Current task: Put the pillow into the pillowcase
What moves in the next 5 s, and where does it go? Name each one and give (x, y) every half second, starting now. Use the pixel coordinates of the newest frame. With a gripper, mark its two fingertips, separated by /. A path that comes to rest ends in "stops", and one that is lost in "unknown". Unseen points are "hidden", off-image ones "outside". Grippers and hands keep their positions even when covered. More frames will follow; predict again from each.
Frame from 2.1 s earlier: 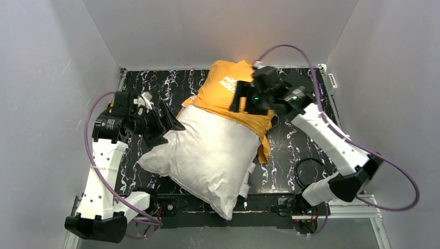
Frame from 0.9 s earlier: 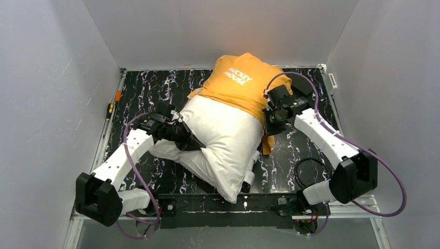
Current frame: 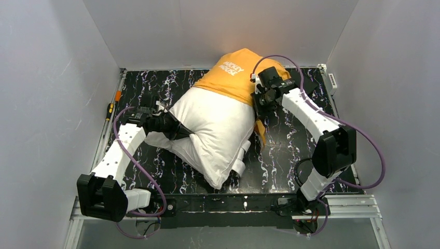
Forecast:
white pillow: (219, 120) (220, 129) (213, 124) (219, 117) (226, 115) (230, 119) (230, 119) (230, 118) (229, 116) (226, 117) (223, 124)
orange Mickey Mouse pillowcase: (241, 80) (269, 113) (268, 116) (263, 116) (266, 119) (278, 122) (279, 122) (277, 120) (270, 115) (269, 116) (271, 121)
robot's left gripper: (193, 133)/(193, 133) (183, 131)/(191, 121) (165, 148)/(182, 138) (205, 136)/(210, 132) (214, 129)/(214, 129) (216, 139)/(217, 139) (217, 140)/(217, 140) (217, 140)/(217, 140) (219, 129)/(220, 129) (201, 133)/(208, 130) (180, 122)/(192, 118)
robot's right gripper: (255, 118)/(255, 118) (233, 137)/(233, 137) (231, 133)/(231, 133) (217, 125)/(217, 125) (207, 123)/(210, 124) (233, 114)/(252, 111) (240, 118)/(253, 114) (234, 112)/(234, 112) (203, 104)/(203, 104) (225, 101)/(231, 102) (223, 87)/(235, 86)

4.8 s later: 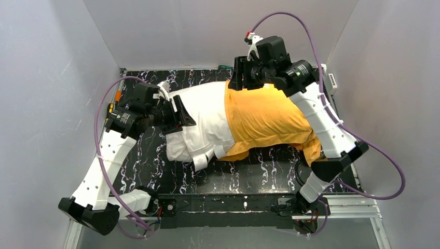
white pillow: (223, 120) (223, 127) (225, 128) (228, 128) (230, 129) (228, 131) (223, 136) (221, 136) (220, 135) (221, 135) (230, 133)
orange Mickey Mouse pillowcase: (270, 120) (272, 122) (274, 122) (276, 122) (279, 122) (277, 121) (272, 118) (268, 121) (267, 121) (268, 120) (272, 115)
robot's left gripper: (184, 127)/(195, 123) (180, 119)/(192, 115) (192, 128)/(196, 125) (209, 123)/(210, 123) (205, 130)/(207, 129) (205, 130)/(207, 130) (221, 123)/(222, 123) (202, 131)/(215, 128) (150, 143)/(169, 135) (167, 140)/(171, 138) (184, 138)/(184, 138)
robot's right gripper: (229, 86)/(241, 85) (228, 93)/(231, 93) (222, 88)/(222, 88) (216, 95)/(223, 97) (233, 101)/(246, 100) (236, 92)/(236, 92) (212, 108)/(212, 108) (218, 109)/(220, 109) (209, 83)/(227, 81) (216, 93)/(220, 93) (217, 84)/(217, 84)

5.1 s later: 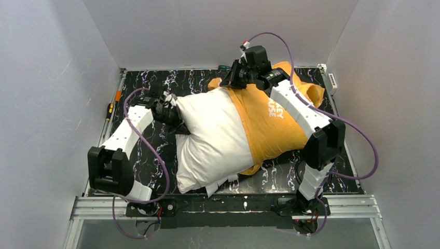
white pillow: (232, 133) (244, 114) (238, 111) (234, 110) (234, 110) (233, 109) (232, 107) (230, 105) (229, 105) (230, 102) (233, 99)
orange Mickey Mouse pillowcase: (272, 114) (263, 68) (246, 65) (235, 63) (236, 61) (236, 61) (236, 61) (237, 62) (238, 63) (242, 62) (265, 65)
robot's left gripper: (192, 133)/(192, 133) (223, 125)/(223, 125) (222, 129)/(222, 129) (219, 134)/(219, 134) (219, 134)/(219, 134) (217, 134)/(217, 134) (217, 124)/(217, 124) (213, 124)/(213, 124) (207, 123)/(207, 123) (207, 121)/(207, 121) (209, 107)/(209, 107)
robot's right gripper: (219, 84)/(219, 84) (209, 82)/(209, 82) (202, 85)/(214, 93) (238, 82)/(258, 83) (249, 82)/(249, 82) (251, 80)/(251, 80) (223, 110)/(223, 110) (253, 90)/(268, 94) (263, 120)/(276, 127) (258, 111)/(258, 111) (248, 82)/(248, 82)

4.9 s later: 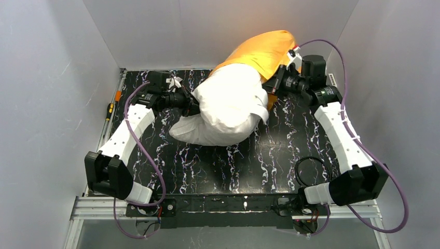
white pillow: (234, 94) (228, 117) (219, 119) (213, 121) (214, 122) (220, 123) (221, 124) (221, 124) (221, 124) (229, 112) (230, 117)
orange Mickey Mouse pillowcase: (260, 58) (288, 93) (275, 93) (265, 92) (265, 91) (263, 90) (265, 92) (266, 94) (265, 93) (270, 98) (277, 113)
robot's left gripper: (209, 109)/(209, 109) (207, 115)/(208, 114) (170, 131)/(182, 116) (162, 144)/(168, 126) (172, 134)/(176, 119) (187, 126)/(187, 125) (190, 127)/(195, 120) (186, 145)/(194, 133) (193, 136)/(195, 133) (211, 111)/(211, 111) (199, 121)/(206, 114)
robot's right gripper: (257, 88)/(257, 88) (217, 85)/(217, 85) (209, 74)/(219, 79) (230, 80)/(248, 80) (234, 88)/(252, 85) (232, 91)/(233, 91) (195, 102)/(206, 104) (228, 105)/(248, 99) (235, 95)/(235, 95) (208, 102)/(208, 102) (214, 112)/(214, 112)

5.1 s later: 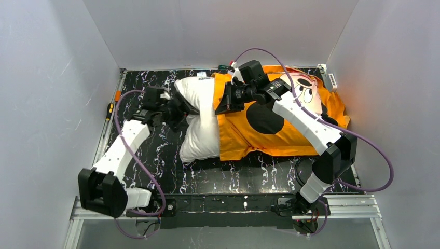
white pillow: (230, 118) (229, 117) (232, 114) (234, 117) (227, 124) (226, 124) (225, 128) (225, 132) (224, 134) (225, 124) (222, 100)
orange Mickey Mouse pillowcase: (278, 115) (280, 114) (270, 105) (277, 105) (277, 107) (275, 106) (276, 119) (276, 133) (276, 139) (280, 136) (276, 126)
robot's left gripper: (191, 124)/(201, 114) (194, 125)/(197, 120) (214, 121)/(214, 121) (216, 126)/(216, 126) (182, 129)/(188, 117) (190, 125)/(191, 125) (196, 122)/(196, 122) (198, 121)/(198, 121) (196, 120)/(196, 120) (181, 121)/(187, 110) (169, 136)/(175, 120)
robot's right gripper: (216, 113)/(216, 113) (217, 106)/(217, 106) (198, 107)/(198, 107) (209, 119)/(217, 116) (210, 124)/(216, 122) (213, 118)/(213, 118) (207, 106)/(207, 106) (194, 136)/(200, 133) (198, 136)/(203, 134) (202, 120)/(202, 120) (227, 75)/(227, 75)

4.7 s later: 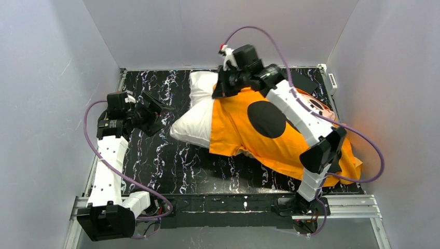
white pillow: (225, 116) (218, 86) (210, 72) (212, 69) (215, 73) (216, 69) (220, 69) (229, 90) (234, 109) (236, 118) (237, 127)
orange Mickey Mouse pillowcase: (282, 133) (270, 120) (260, 112) (261, 110) (263, 108) (226, 117) (189, 116) (182, 113) (186, 117) (185, 120) (183, 122)
coiled black cable: hidden (291, 176) (291, 176) (291, 176) (289, 176) (247, 177) (213, 180) (205, 181) stops
robot's left gripper: (164, 123)/(172, 109) (178, 137)/(181, 121) (203, 129)/(207, 112) (208, 115)/(209, 100) (224, 115)/(224, 115) (188, 84)/(188, 84) (178, 60)/(178, 60) (207, 50)/(207, 50) (207, 108)/(207, 108) (211, 108)/(211, 108) (232, 103)/(232, 103)
robot's right gripper: (213, 96)/(213, 96) (231, 57)/(231, 57) (228, 43)/(228, 43) (229, 40)/(229, 40) (228, 39)/(228, 39) (250, 37)/(250, 37) (253, 63)/(253, 63) (257, 105)/(257, 105) (269, 139)/(283, 143) (293, 107)/(312, 115) (262, 121)/(264, 126)

